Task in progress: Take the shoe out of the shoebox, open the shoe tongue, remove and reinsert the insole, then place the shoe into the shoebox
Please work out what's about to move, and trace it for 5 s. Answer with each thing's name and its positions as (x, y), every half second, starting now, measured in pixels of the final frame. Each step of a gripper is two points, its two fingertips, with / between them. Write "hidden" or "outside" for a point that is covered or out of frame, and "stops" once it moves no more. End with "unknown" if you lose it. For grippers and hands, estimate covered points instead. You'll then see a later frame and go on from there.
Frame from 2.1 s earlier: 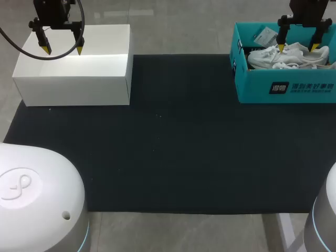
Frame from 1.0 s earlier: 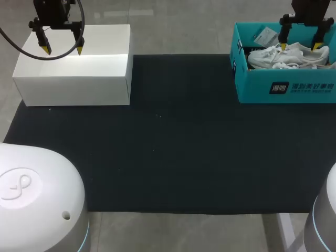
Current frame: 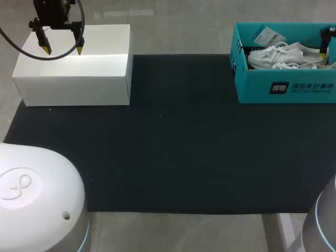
white sneaker: (295, 76) (295, 76) (295, 76) (295, 76) (295, 75) (297, 68) (302, 58) (312, 45) (310, 32) (307, 28) (288, 33)
robot's right gripper: (324, 60)/outside (322, 66)/outside (322, 72)/outside (322, 78)/outside (334, 79)/outside outside outside outside outside outside (334, 32)/outside

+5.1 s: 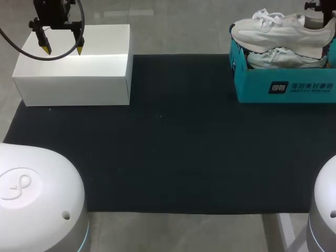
white sneaker: (283, 35) (259, 57) (230, 90) (208, 113) (198, 130) (194, 142) (196, 146) (199, 148) stops
robot's right gripper: (331, 35)/(335, 35) (307, 58)/(311, 58) (276, 89)/(280, 89) (254, 112)/(258, 112) (245, 131)/(248, 131) (240, 141)/(243, 141) (237, 145)/(240, 145) (244, 147)/(247, 147) (237, 144)/(254, 144) (239, 130)/(267, 121) (245, 134)/(266, 117)

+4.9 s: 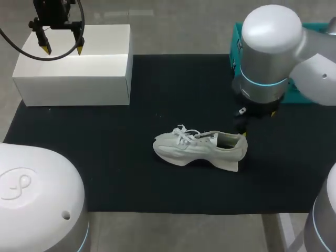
robot's right gripper: (244, 133)/(268, 117) (250, 132)/(264, 111) (254, 130)/(258, 108) (263, 135)/(256, 111) (265, 147)/(262, 124) (257, 157)/(256, 134) (249, 165)/(249, 143) (239, 162)/(238, 141) (239, 164)/(238, 143) (234, 165)/(233, 143) (229, 165)/(228, 144)

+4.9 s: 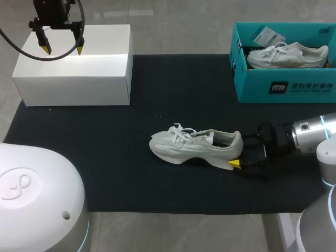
robot's left gripper: (52, 54)/(79, 54) (52, 54)/(79, 54) (52, 54)/(79, 54) (52, 54)/(79, 54) (52, 54)/(79, 54) (67, 60)/(94, 60) (99, 79)/(126, 79) (132, 97)/(160, 100) (157, 113)/(184, 119) (184, 117)/(209, 126) (198, 123)/(222, 135)

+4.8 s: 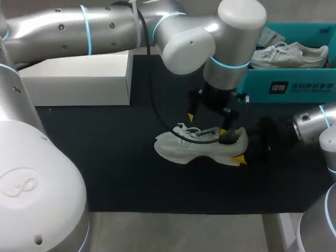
robot's left gripper: (195, 120)/(219, 132) (196, 124)/(220, 135) (191, 122)/(213, 131) (199, 123)/(203, 125) (189, 122)/(189, 122) (169, 127)/(169, 127) (161, 129)/(163, 129) (156, 128)/(175, 135) (161, 98)/(176, 115) (171, 81)/(176, 103) (174, 95)/(177, 114)

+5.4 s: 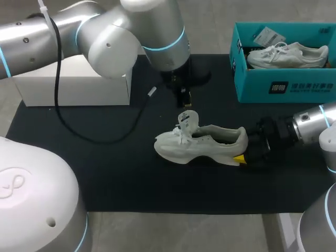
robot's left gripper: (187, 100)/(187, 106) (189, 102)/(189, 102) (189, 102)/(189, 102) (198, 106)/(198, 106) (220, 124)/(220, 124) (221, 134)/(221, 134) (212, 142)/(212, 142) (214, 138)/(214, 138) (217, 140)/(217, 140) (211, 150)/(211, 150) (211, 149)/(211, 155)

